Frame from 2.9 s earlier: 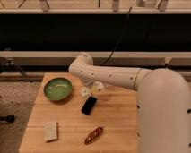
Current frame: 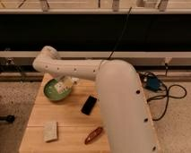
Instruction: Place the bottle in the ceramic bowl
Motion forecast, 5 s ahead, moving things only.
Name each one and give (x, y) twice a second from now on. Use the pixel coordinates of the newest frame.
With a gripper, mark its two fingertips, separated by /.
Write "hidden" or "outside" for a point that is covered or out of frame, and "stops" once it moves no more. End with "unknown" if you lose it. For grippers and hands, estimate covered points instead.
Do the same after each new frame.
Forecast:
white plastic bottle: (65, 85) (64, 85) (63, 85) (63, 84) (85, 92) (90, 94) stops
robot's right gripper: (68, 86)/(67, 85) (67, 87)/(64, 83) (70, 88)/(62, 81) (72, 90)/(61, 78) (72, 89)/(60, 78) (71, 89)/(61, 79) (78, 91)/(65, 80) (83, 91)/(71, 79) (93, 93)/(82, 81) (93, 95)/(80, 84) (95, 97)/(82, 86)

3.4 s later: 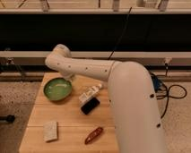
white plastic bottle: (90, 94) (90, 94) (90, 94) (90, 94) (90, 94) (89, 94) (82, 92) (73, 90) (67, 87) (64, 86) (61, 85)
robot's right gripper: (81, 91)/(69, 79) (93, 92)/(81, 81) (93, 95)/(80, 84) (94, 96)/(82, 85) (96, 98)/(84, 87) (95, 97)/(88, 91) (90, 95)/(89, 94) (79, 90)/(78, 90) (70, 85)/(69, 85) (73, 87)/(62, 83) (72, 86)/(56, 80)

